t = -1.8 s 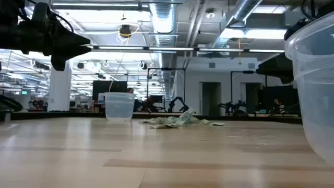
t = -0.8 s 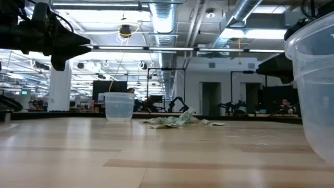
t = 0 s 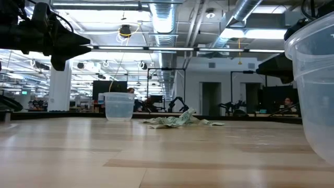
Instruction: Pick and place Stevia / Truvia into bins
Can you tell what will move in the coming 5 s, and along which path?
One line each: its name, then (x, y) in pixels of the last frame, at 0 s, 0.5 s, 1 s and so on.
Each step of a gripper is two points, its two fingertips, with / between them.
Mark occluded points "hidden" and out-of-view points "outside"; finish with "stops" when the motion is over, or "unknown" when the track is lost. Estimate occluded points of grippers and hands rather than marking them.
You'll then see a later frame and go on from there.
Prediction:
robot's right gripper: (258, 71)/(255, 75) (258, 71)/(255, 74) (258, 71)/(255, 74) (258, 71)/(255, 75) (258, 71)/(255, 74) (256, 62)/(254, 69) (250, 41)/(250, 48) (235, 40)/(236, 44) (219, 70)/(220, 73) (219, 107)/(220, 108) (215, 126)/(216, 126)

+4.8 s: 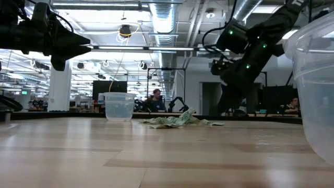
green and white sweetener packet: (212, 123) (215, 121) (218, 119) hidden hidden hidden hidden hidden hidden hidden hidden
robot's right gripper: (215, 117)/(216, 117) (216, 132)/(217, 131) (218, 118)/(218, 119) (225, 51)/(225, 51) outside outside outside outside outside (162, 2)/(162, 10) (150, 78)/(153, 81)

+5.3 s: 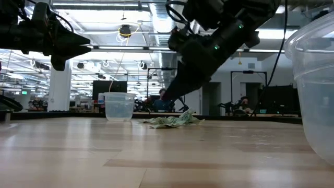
green and white sweetener packet: (164, 126) (164, 126) (165, 126) (166, 125) (166, 120) (181, 46) hidden hidden (329, 109) stops
robot's right gripper: (164, 101)/(165, 102) (167, 108)/(167, 108) (164, 124)/(165, 123) (167, 128)/(168, 127) (170, 124)/(170, 124) (172, 33)/(172, 33) outside outside outside outside/(261, 6) (189, 47)/(190, 49)

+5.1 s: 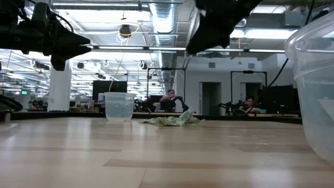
green and white sweetener packet: (189, 116) (189, 117) (190, 117) (190, 117) (189, 117) (187, 111) (188, 90) (201, 104) (216, 121) (222, 121) (222, 121)
robot's right gripper: (186, 51)/(188, 54) (176, 84)/(181, 87) (179, 110)/(187, 113) (186, 114)/(191, 115) (189, 115)/(191, 116) (187, 103)/(187, 103) (195, 89)/(195, 90) (195, 89)/(195, 90) (193, 88)/(196, 90) (208, 107)/(211, 108) (220, 136)/(222, 135)

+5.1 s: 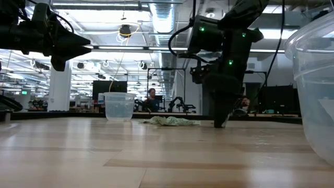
robot's right gripper: (219, 133)/(220, 133) (212, 82)/(212, 82) (261, 7)/(261, 8) outside outside outside/(328, 14) outside/(257, 28) (192, 30)/(194, 42) (177, 48)/(179, 55) (178, 92)/(181, 96) (184, 107)/(188, 109)

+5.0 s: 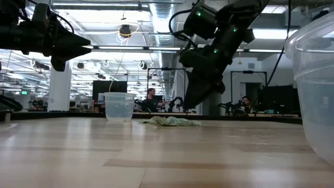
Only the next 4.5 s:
green and white sweetener packet: (187, 123) (187, 123) (187, 123) (187, 123) (194, 107) (211, 69) (229, 30) hidden hidden hidden
robot's right gripper: (184, 107)/(188, 109) (188, 110)/(191, 111) (190, 111)/(193, 112) (188, 112)/(189, 112) (192, 133)/(193, 131) (201, 127)/(202, 127) (217, 47)/(217, 47) outside outside outside

